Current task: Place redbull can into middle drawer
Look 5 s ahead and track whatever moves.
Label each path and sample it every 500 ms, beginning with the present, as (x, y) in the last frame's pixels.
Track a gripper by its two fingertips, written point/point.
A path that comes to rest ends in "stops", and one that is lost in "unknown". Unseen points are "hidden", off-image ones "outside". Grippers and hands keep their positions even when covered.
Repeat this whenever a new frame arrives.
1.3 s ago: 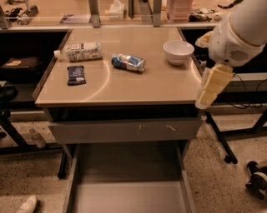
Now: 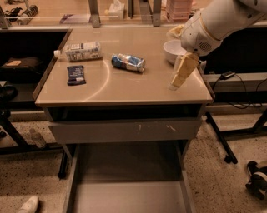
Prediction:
robot gripper with yellow fingers: (172, 88)/(167, 34) (164, 82)/(165, 34) (156, 76)/(163, 34) (148, 71)/(160, 35) (141, 70)/(155, 37) (134, 72)/(146, 41) (130, 73)/(143, 44) (129, 74)/(140, 47) (129, 72)/(138, 51) (129, 70)/(136, 55) (129, 70)/(135, 57)

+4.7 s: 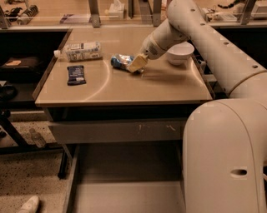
blue and silver Red Bull can: (127, 63) (127, 64) (127, 64) (130, 67) (132, 71) (138, 79) (151, 101) (157, 124) (158, 134) (148, 137) (140, 145)
robot gripper with yellow fingers: (129, 70)/(136, 57) (128, 70)/(135, 58) (128, 70)/(135, 59) (132, 74)/(138, 61) (136, 78)/(142, 63) (143, 87)/(148, 71) (156, 111)/(159, 93) (161, 135)/(164, 117) (163, 146)/(165, 126) (152, 147)/(155, 131) (144, 154)/(147, 139)

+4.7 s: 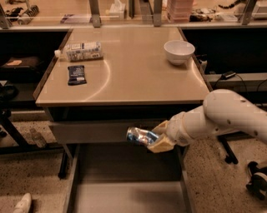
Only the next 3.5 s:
blue and silver Red Bull can: (145, 138) (141, 149) (140, 154) (140, 159) (139, 171) (137, 177) (137, 180) (136, 180)
robot gripper with yellow fingers: (149, 148)/(152, 132) (144, 159)/(147, 144) (143, 164)/(146, 149) (142, 168)/(145, 153) (142, 180)/(144, 166) (140, 186)/(143, 171) (140, 188)/(142, 173) (139, 188)/(141, 173)

